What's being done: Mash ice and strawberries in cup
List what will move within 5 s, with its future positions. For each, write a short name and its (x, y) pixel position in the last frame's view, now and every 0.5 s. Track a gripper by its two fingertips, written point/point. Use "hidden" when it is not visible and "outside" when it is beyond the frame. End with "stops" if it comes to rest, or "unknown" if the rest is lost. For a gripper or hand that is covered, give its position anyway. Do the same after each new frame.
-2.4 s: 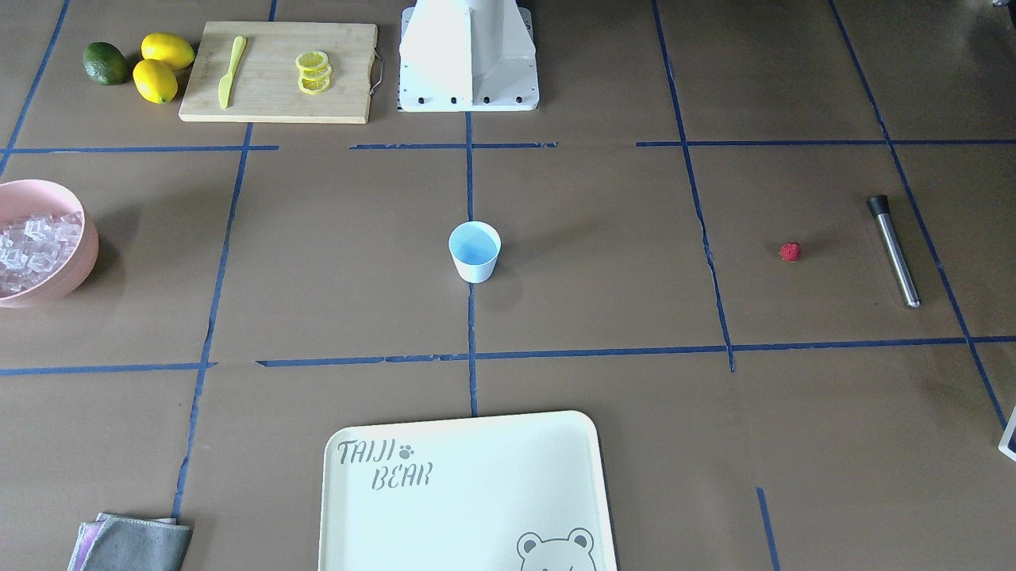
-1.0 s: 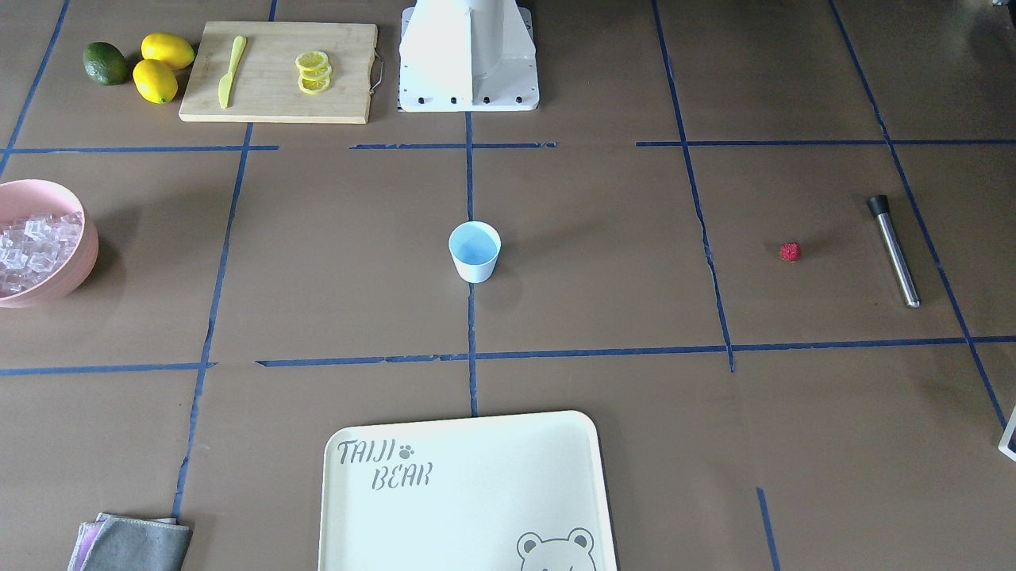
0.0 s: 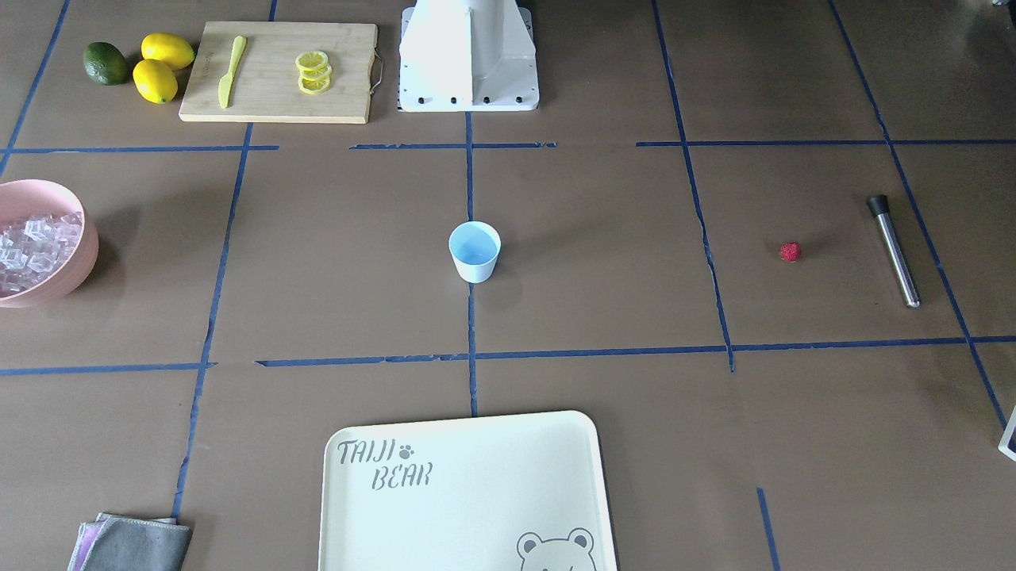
robot's right gripper: outside outside outside (17, 196)/outside (34, 203)/outside (44, 215)/outside (54, 219)/(10, 221) (55, 222)/(12, 223) (55, 224)/(13, 225) (59, 229)/(17, 230) (58, 229)/(20, 231)

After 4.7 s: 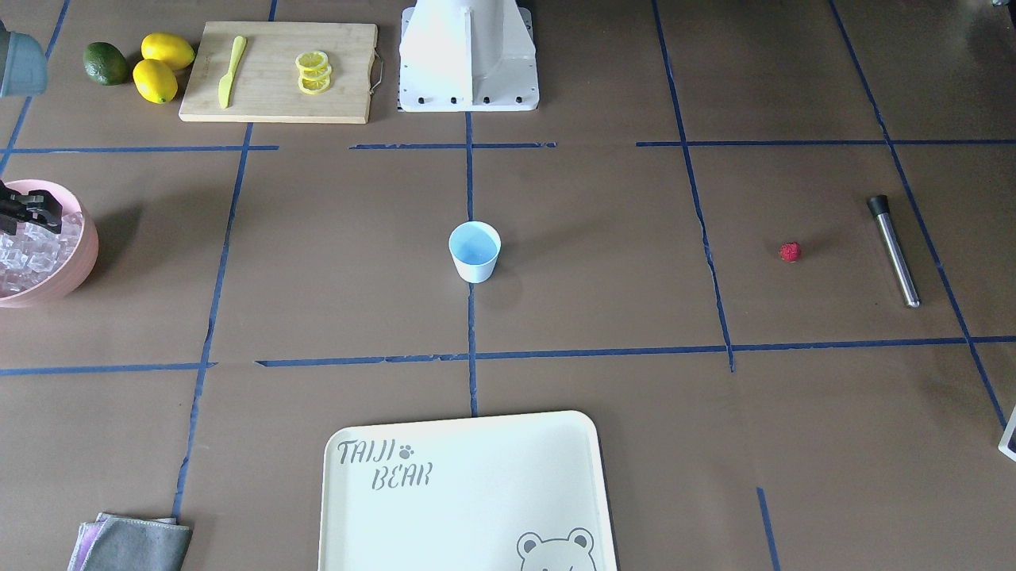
clear ice cube: (46, 232) (30, 218) (14, 204) (58, 200) (164, 208) hidden hidden hidden hidden hidden hidden
robot's right gripper: (59, 229)/(18, 230) (54, 230)/(24, 231) (41, 216)/(25, 216) (16, 184)/outside (137, 206)/(119, 208) (329, 212)/(312, 212) (461, 239)/(446, 239) (475, 242)/(460, 241) (478, 238)/(464, 238) (483, 237)/(461, 237) (495, 236)/(448, 234)

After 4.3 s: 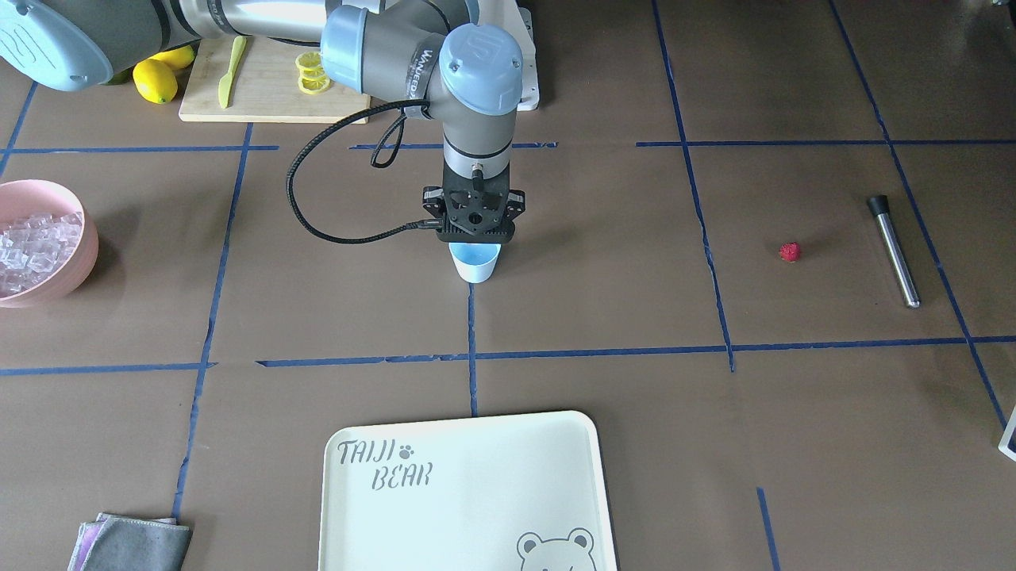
robot's right gripper: (479, 238)/(464, 237) (491, 237)/(452, 235) (501, 234)/(443, 232) (501, 232)/(440, 231) (366, 215)/(298, 214) (153, 192)/(79, 190) (40, 180)/outside (23, 213)/outside (21, 226)/outside (21, 234)/outside (26, 237)/outside

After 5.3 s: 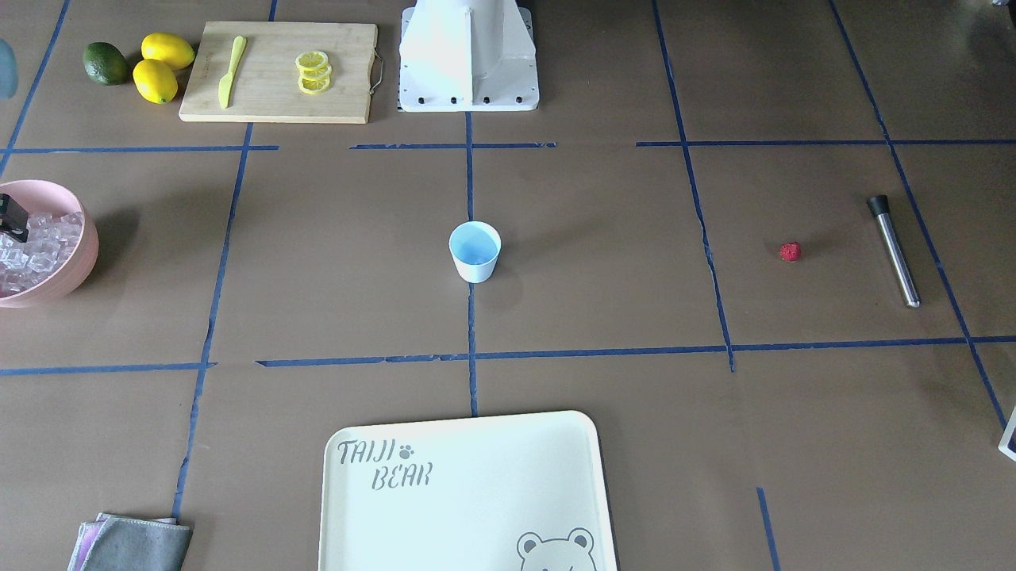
clear ice cube: (2, 243) (2, 243) (2, 243) (2, 233) (2, 214) (178, 214) hidden hidden hidden hidden hidden
robot's right gripper: (25, 238)/outside (23, 240)/outside (12, 241)/outside outside outside (177, 213)/(158, 213) (389, 217)/(373, 216) (470, 227)/(456, 226) (483, 232)/(469, 231) (484, 232)/(470, 231) (495, 232)/(460, 230)

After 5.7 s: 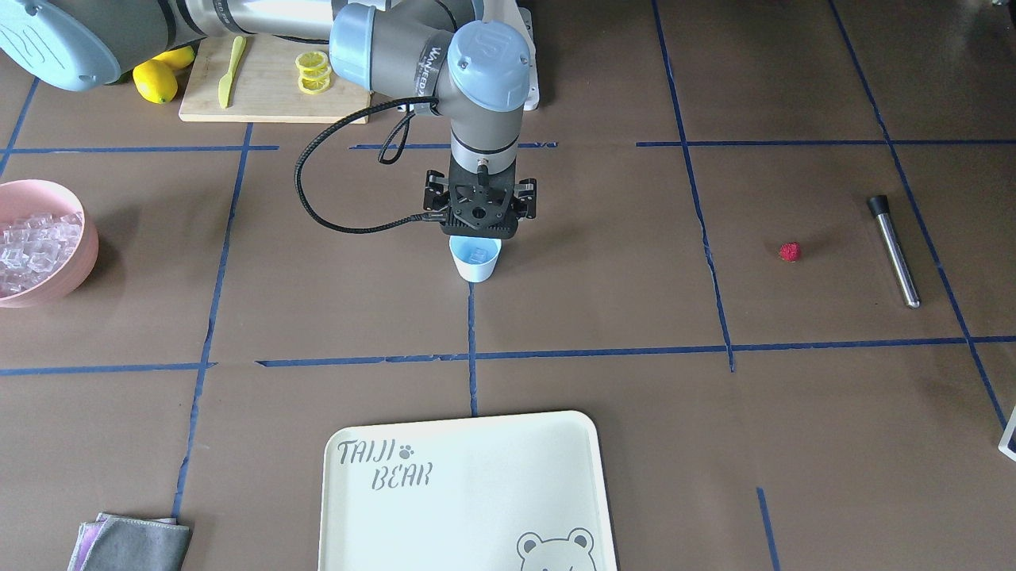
robot's right gripper: (508, 229)/(449, 224) (489, 224)/(428, 221) (330, 194)/(263, 190) (137, 182)/(60, 180) (61, 205)/outside (40, 234)/outside (33, 248)/outside (34, 260)/outside (33, 262)/outside (40, 260)/outside (43, 258)/outside

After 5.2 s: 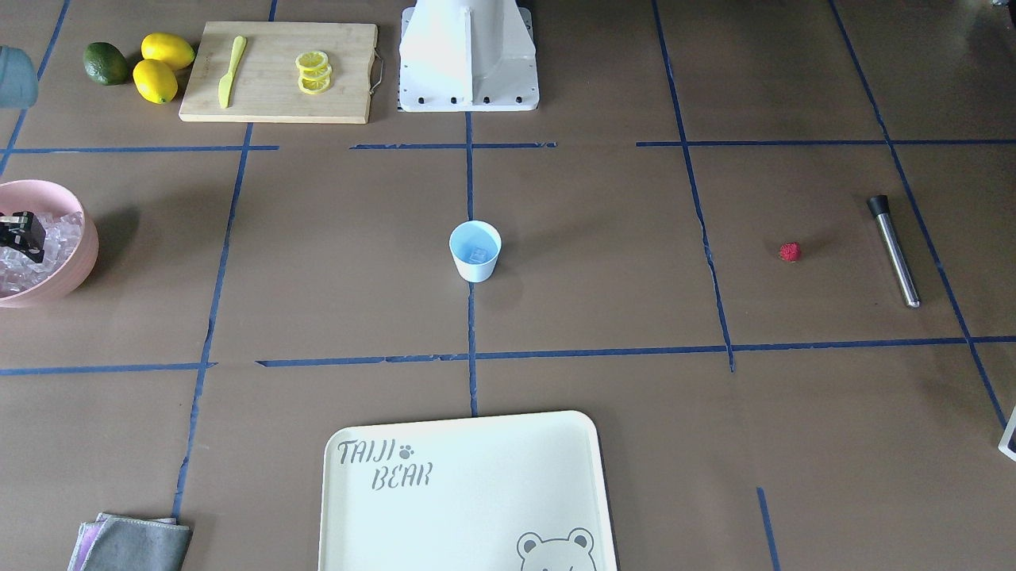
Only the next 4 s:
clear ice cube: (24, 259) (12, 251) (63, 238) (153, 223) (309, 222) (451, 227) hidden hidden hidden
robot's right gripper: (41, 258)/outside (27, 258)/(11, 258) (25, 221)/(7, 222) (126, 221)/(108, 221) (341, 223)/(325, 222) (456, 236)/(441, 234) (472, 236)/(458, 234) (480, 235)/(467, 233) (482, 235)/(468, 233)

